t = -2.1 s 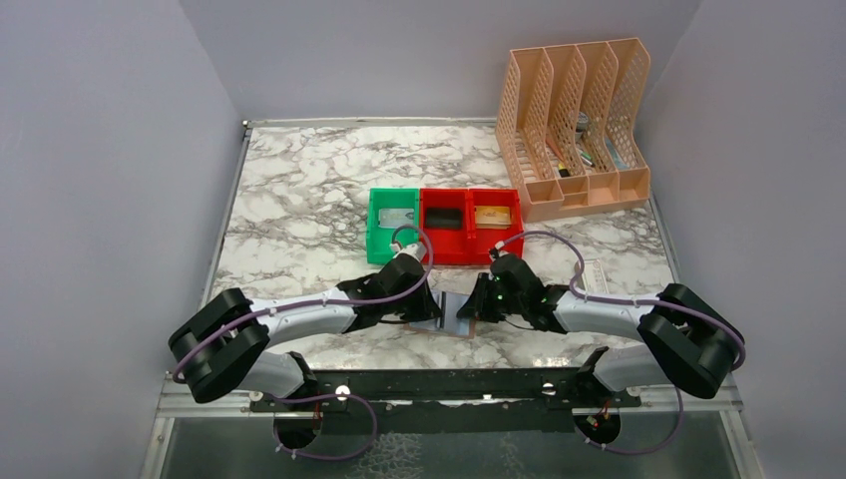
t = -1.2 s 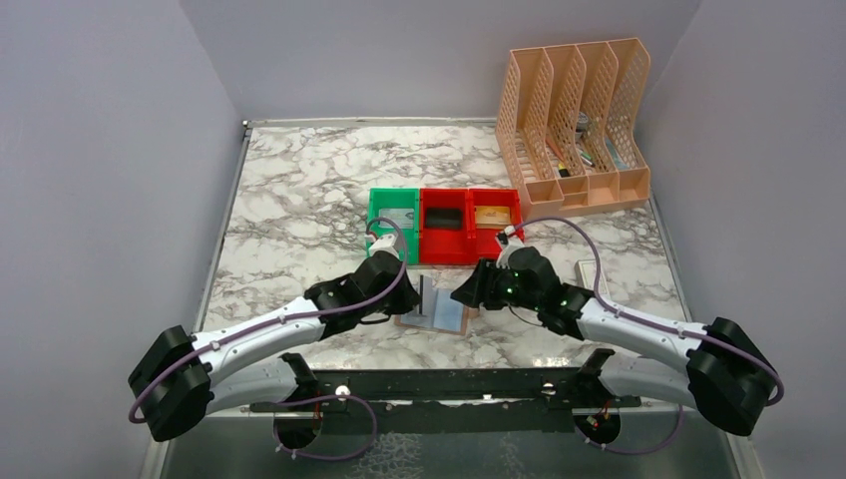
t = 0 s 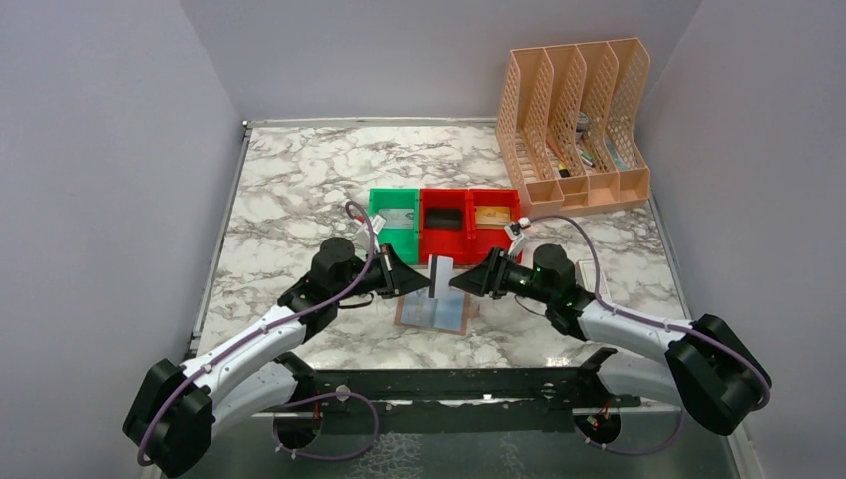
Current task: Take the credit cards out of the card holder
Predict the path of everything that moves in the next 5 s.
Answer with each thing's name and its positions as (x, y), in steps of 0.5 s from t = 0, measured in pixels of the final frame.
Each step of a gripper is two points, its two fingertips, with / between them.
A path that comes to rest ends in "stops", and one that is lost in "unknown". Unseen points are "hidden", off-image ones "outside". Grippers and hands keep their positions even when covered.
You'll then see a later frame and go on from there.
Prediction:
robot's left gripper: (430, 280)/(430, 280) (432, 281)/(432, 281) (431, 280)/(433, 280) (398, 273)/(425, 272) (348, 248)/(388, 245) (284, 250)/(326, 240) (268, 250)/(310, 235) (261, 250)/(303, 232) stops
robot's right gripper: (451, 281)/(459, 282) (444, 279)/(445, 279) (445, 278)/(445, 278) (448, 275)/(449, 275) (449, 269)/(450, 269) (427, 238)/(428, 237) (401, 223)/(402, 222) (388, 209)/(389, 208) (394, 212)/(395, 211) (394, 216)/(394, 214) (395, 223)/(396, 213)

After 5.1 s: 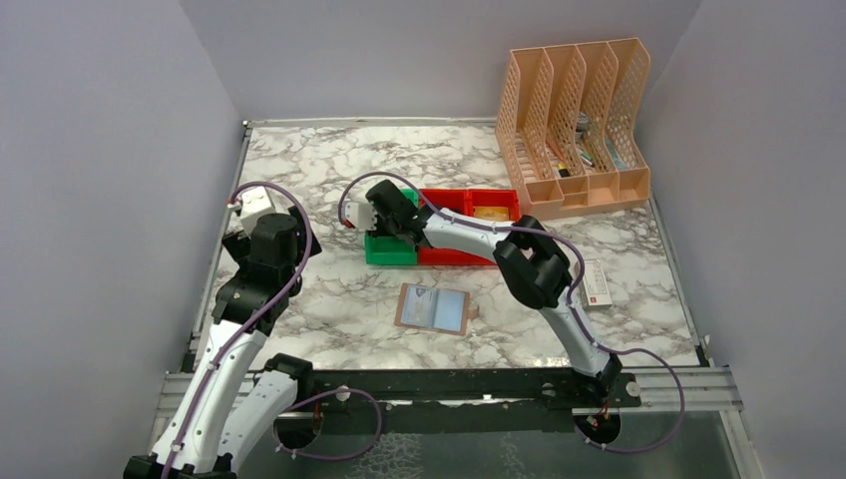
robot's left gripper: (259, 250)/(301, 232) (259, 250)/(301, 232) (259, 250)/(301, 232) (262, 250)/(304, 233) (276, 248)/(318, 235) (318, 252)/(356, 245) (377, 283)/(405, 282) (389, 292)/(414, 293) (402, 297)/(420, 299) (413, 307)/(423, 309) (420, 312)/(428, 313)
robot's right gripper: (394, 223)/(395, 211) (393, 226)/(394, 214) (390, 226)/(393, 214) (407, 226)/(418, 217) (422, 286)/(432, 283) (421, 293)/(430, 292) (426, 315)/(433, 315) (421, 307)/(427, 308) (430, 312)/(437, 312) (436, 310)/(442, 311) (440, 308)/(448, 309)

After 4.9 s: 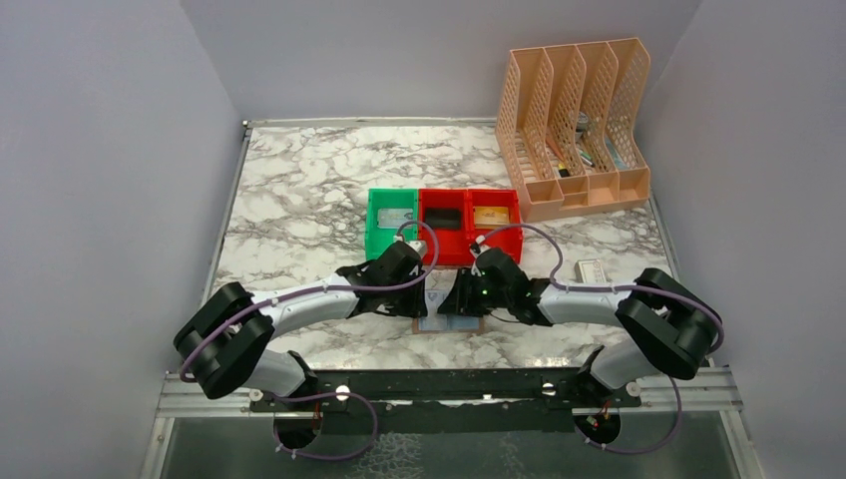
robot's left gripper: (419, 312)/(427, 313) (420, 313)/(427, 314) (421, 313)/(426, 314) (422, 313)/(424, 314) (423, 312)/(424, 312) (423, 297)/(433, 298) (436, 304)/(448, 306) (437, 310)/(447, 312) (433, 313)/(440, 314) stops
robot's right gripper: (440, 309)/(447, 310) (444, 309)/(449, 310) (447, 310)/(448, 311) (447, 310)/(448, 310) (456, 307)/(457, 307) stops

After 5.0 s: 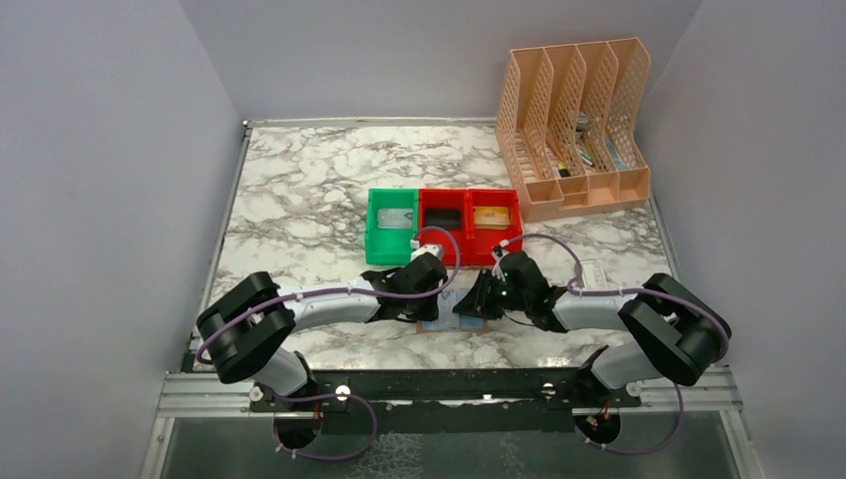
silver patterned card: (447, 310) (447, 310) (447, 310) (447, 308) (454, 303) (462, 294) (467, 275) (452, 253) (408, 223) hidden hidden
robot's left gripper: (434, 313)/(437, 313) (434, 313)/(437, 313) (435, 312)/(438, 313) (435, 312)/(438, 313) (435, 312)/(438, 313) (433, 312)/(437, 312) (412, 286)/(441, 290) (321, 247)/(361, 239) (293, 247)/(335, 237) (272, 245)/(314, 229) (271, 245)/(314, 230)
robot's right gripper: (454, 309)/(457, 310) (459, 309)/(460, 309) (452, 309)/(455, 311) (450, 309)/(451, 309) (458, 305)/(458, 305) (469, 298)/(470, 299) (471, 276)/(472, 276) (458, 256)/(458, 255) (406, 225)/(407, 224) (391, 213)/(392, 212) (396, 214)/(396, 212)

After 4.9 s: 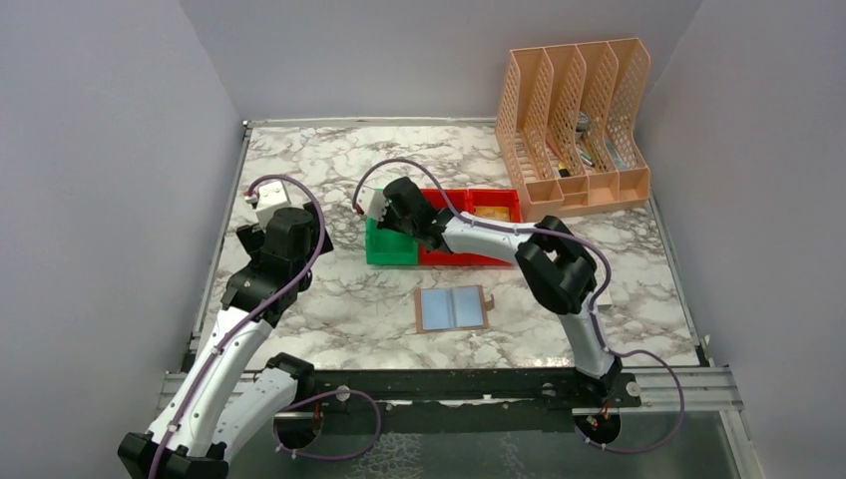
robot's right gripper: (395, 213)/(396, 211) (397, 218)/(397, 214) (396, 225)/(397, 216) (392, 220)/(396, 211) (427, 285)/(449, 276) (419, 307)/(446, 297) (425, 304)/(443, 299) (424, 304)/(442, 298) (437, 294)/(470, 287) (450, 306)/(478, 300) (446, 303)/(478, 295)

